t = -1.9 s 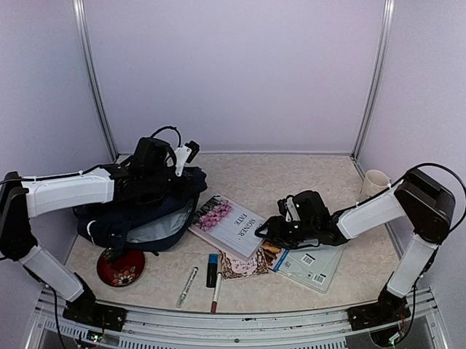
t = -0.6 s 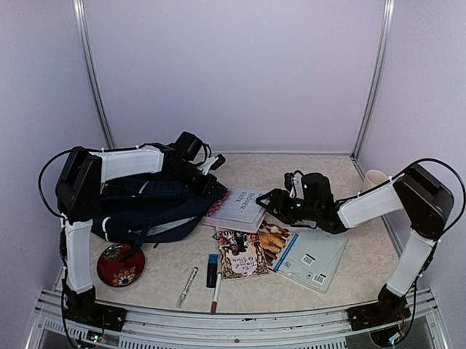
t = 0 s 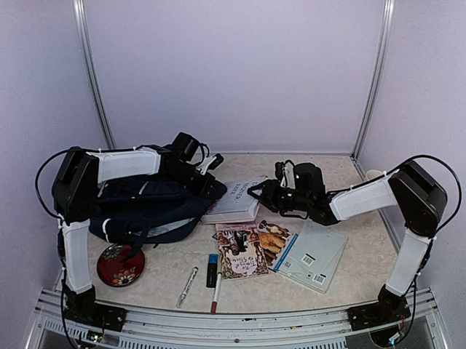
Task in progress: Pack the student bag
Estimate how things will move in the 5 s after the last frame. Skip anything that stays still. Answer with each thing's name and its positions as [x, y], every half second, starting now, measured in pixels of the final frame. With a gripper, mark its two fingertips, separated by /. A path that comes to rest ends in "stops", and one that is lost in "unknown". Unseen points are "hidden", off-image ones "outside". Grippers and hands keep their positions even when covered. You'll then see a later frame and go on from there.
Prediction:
navy backpack: [151, 207] [154, 195] [164, 195] [165, 195] [166, 195] [160, 186] [145, 171] [132, 177] [121, 190] stops
white book with pink flowers: [233, 201] [253, 198] [294, 160] [239, 178] [182, 196] [162, 195] [150, 183] [138, 188] [127, 200] stops
robot's left gripper: [220, 197]/[220, 197] [206, 155]/[207, 156] [200, 140]/[201, 140] [202, 140]/[203, 141] [202, 129]/[203, 129] [160, 108]/[161, 109] [114, 88]/[115, 88] [105, 102]/[106, 102] [95, 117]/[96, 117] [82, 120]/[83, 120] [83, 120]/[84, 119]
robot's right gripper: [248, 191]/[254, 197] [273, 193]/[276, 195] [319, 157]/[322, 159] [248, 180]/[251, 181] [189, 182]/[192, 185] [183, 182]/[203, 187] [236, 151]/[255, 154] [208, 195]/[220, 184] [196, 214]/[198, 196] [197, 210]/[197, 195] [210, 208]/[211, 196]

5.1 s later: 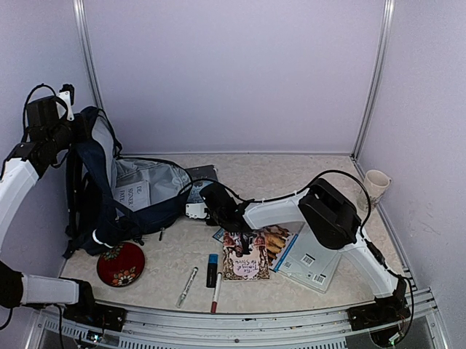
navy backpack: [119, 190] [119, 190] [119, 190] [125, 195] [133, 206] stops
dark blue book: [194, 188] [194, 187] [195, 187] [196, 188] [197, 188] [197, 187] [194, 185] [193, 182] [233, 180] [257, 158] [261, 166]
robot's left gripper: [83, 120]/[84, 119] [84, 119]/[85, 119] [85, 119]/[86, 119] [90, 126]/[109, 123] [162, 153]/[181, 156] [160, 181]/[174, 180] [165, 179]/[177, 178] [164, 175]/[177, 174] [175, 148]/[196, 155] [179, 183]/[196, 197] [177, 168]/[178, 168]
robot's right gripper: [211, 208]/[211, 196] [213, 202]/[213, 202] [235, 199]/[235, 199] [225, 178]/[236, 172] [218, 189]/[229, 190] [212, 188]/[221, 192] [208, 183]/[216, 189] [207, 185]/[209, 187] [242, 185]/[245, 186] [268, 165]/[271, 166] [275, 171]/[279, 171]

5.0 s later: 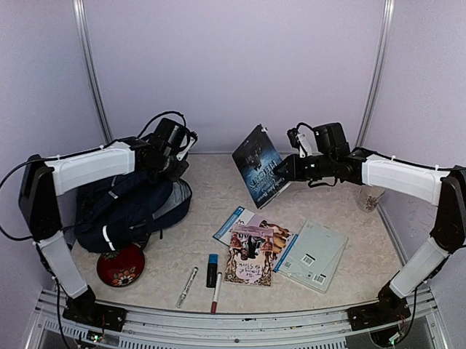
navy backpack: [131, 205] [166, 193] [189, 198] [192, 196] [191, 192] [192, 197] [193, 200] [194, 203] [196, 206] stops
white book with pink flowers: hidden [169, 211] [188, 215] [191, 212] [192, 208] [193, 209] hidden hidden hidden hidden hidden
dark blue book: [261, 167] [216, 206] [195, 206] [186, 200] [188, 199] [189, 200] hidden hidden hidden hidden hidden
pale grey notebook with barcodes: [312, 256] [312, 256] [314, 257] [314, 257] [314, 257] [314, 257] [314, 260] [314, 264] [314, 268] stops
robot's left gripper: [175, 164]/[176, 165] [180, 146]/[180, 147] [196, 163]/[197, 164] [189, 156]/[190, 157] [169, 138]/[170, 139] [175, 140]/[184, 147] [276, 222]/[285, 248] [308, 285]/[310, 302] [301, 272]/[306, 300] [293, 258]/[304, 290] [292, 285]/[299, 292]
robot's right gripper: [274, 171]/[277, 171] [238, 203]/[240, 204] [208, 200]/[210, 202] [199, 189]/[206, 193] [232, 155]/[253, 152] [300, 219]/[322, 220] [304, 225]/[324, 226] [305, 233]/[324, 235] [309, 238]/[327, 239] [310, 240]/[330, 240] [314, 245]/[333, 244]

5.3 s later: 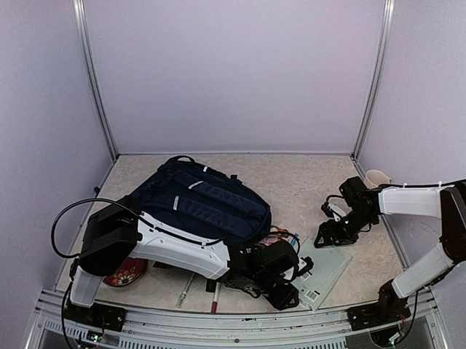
navy backpack: [197, 208] [197, 208] [197, 207] [197, 207] [194, 206] [192, 205] [191, 206] [190, 205] [187, 202] stops
pale grey notebook with barcodes: [315, 271] [314, 262] [311, 255] [308, 247] [304, 244] [300, 243] [299, 243] [297, 239] [289, 231] [290, 221] [306, 209]
pink book with ornate border: [251, 262] [246, 262] [245, 263] [245, 264] [245, 264] [245, 264] [245, 263] [240, 263] [231, 259] stops
black highlighter with blue cap: [212, 275] [211, 275] [210, 275] [210, 275] [210, 275] [210, 275] [210, 275] [204, 272] [191, 267] [186, 265] [186, 265]
white marker with red cap: [216, 293] [213, 292] [212, 292] [211, 292] [211, 292] [211, 292] [211, 292] [204, 288] [196, 281] stops
robot's left gripper: [288, 297]/[295, 304] [284, 295]/[292, 301] [283, 291]/[290, 297] [292, 272]/[298, 279] [287, 257]/[294, 264] [275, 238]/[286, 245] [274, 232]/[289, 236] [276, 234]/[289, 236] [269, 227]/[282, 228] [270, 225]/[282, 225] [286, 218]/[300, 226]
robot's right gripper: [315, 245]/[331, 244] [312, 228]/[325, 228] [308, 218]/[320, 218] [300, 210]/[312, 210] [290, 231]/[302, 231] [298, 235]/[314, 236] [313, 242]/[331, 248] [306, 233]/[320, 242] [298, 223]/[310, 233] [291, 222]/[297, 228] [315, 208]/[318, 210]

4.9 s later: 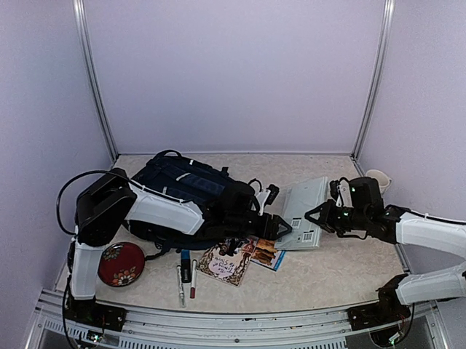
white book with pink flowers: hidden hidden hidden hidden hidden hidden [189, 214] [195, 217] [197, 218] [196, 220] [196, 223]
pale grey notebook with barcodes: [302, 214] [318, 196] [320, 197] [322, 199] [319, 200] [315, 200] [310, 199] [293, 200] [272, 207] [246, 213] [227, 216]
pink book with ornate border: [229, 257] [229, 257] [228, 258] [228, 258] [229, 261] [231, 264] [233, 267] [238, 274] [240, 276] [240, 277] [242, 279]
dog picture book with blue edge: [255, 239] [255, 239] [255, 239] [255, 239] [256, 241] [258, 243] [262, 247] [271, 255] [273, 257] [275, 259] [277, 261]
black highlighter with blue cap: [186, 265] [186, 265] [186, 265] [186, 265] [186, 265] [186, 265] [186, 266] [187, 271] [187, 273] stops
robot's left gripper: [278, 227]/[290, 230] [257, 189]/[282, 205] [233, 200]/[248, 218] [228, 206]/[240, 222] [237, 217]/[237, 217] [223, 170]/[224, 171] [220, 157]/[220, 157] [213, 144]/[214, 145] [211, 144]/[211, 145] [205, 146]/[206, 146] [215, 155]/[216, 156]
robot's right gripper: [307, 215]/[310, 217] [323, 195]/[327, 197] [324, 202]/[328, 203] [326, 202]/[330, 203] [331, 202]/[335, 203] [332, 207]/[335, 208] [316, 203]/[319, 203] [299, 204]/[302, 204] [283, 213]/[286, 212] [249, 217]/[251, 216] [232, 210]/[235, 210]

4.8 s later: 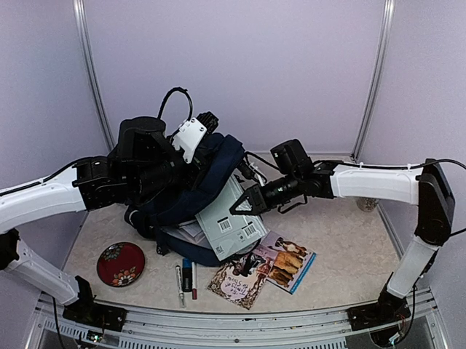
navy backpack: [193, 201] [197, 202] [202, 203] [202, 203] [201, 201] [201, 201] [201, 201] [198, 200] [197, 199] [197, 203] [198, 208]
pale grey notebook with barcodes: [227, 217] [225, 214] [223, 211] [207, 214] [203, 216] [204, 216] [201, 213] [191, 203] [194, 201] hidden hidden
pink book with ornate border: [241, 278] [244, 281] [246, 284] stops
dog picture book with blue edge: [276, 260] [280, 263] [283, 266] stops
robot's left gripper: [212, 152]/[213, 153] [209, 140]/[210, 140] [214, 141]/[215, 142] [216, 141]/[217, 142] [205, 139]/[206, 140] [204, 144]/[204, 144] [204, 144]/[205, 145] [204, 152]/[204, 152] [198, 147]/[199, 147] [213, 171]/[234, 196] [229, 300]/[237, 325]
robot's right gripper: [232, 210]/[235, 210] [241, 218]/[243, 219] [240, 215]/[242, 216] [207, 208]/[210, 210] [209, 198]/[229, 201] [230, 201]/[245, 195] [226, 240]/[230, 238] [200, 223]/[206, 222] [224, 229]/[231, 220] [256, 249]/[264, 246] [257, 256]/[265, 252]

